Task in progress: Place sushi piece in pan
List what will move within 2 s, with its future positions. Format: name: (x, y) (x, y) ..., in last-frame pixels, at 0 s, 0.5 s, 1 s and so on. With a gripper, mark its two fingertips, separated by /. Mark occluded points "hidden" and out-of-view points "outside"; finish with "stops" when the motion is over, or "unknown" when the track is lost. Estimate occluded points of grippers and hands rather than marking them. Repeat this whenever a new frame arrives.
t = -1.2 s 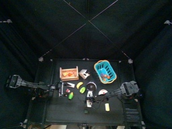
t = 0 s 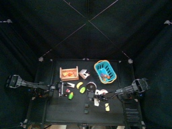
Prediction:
right gripper: (94, 103)/(95, 94) (98, 100)/(100, 92) (102, 98)/(105, 90) stops

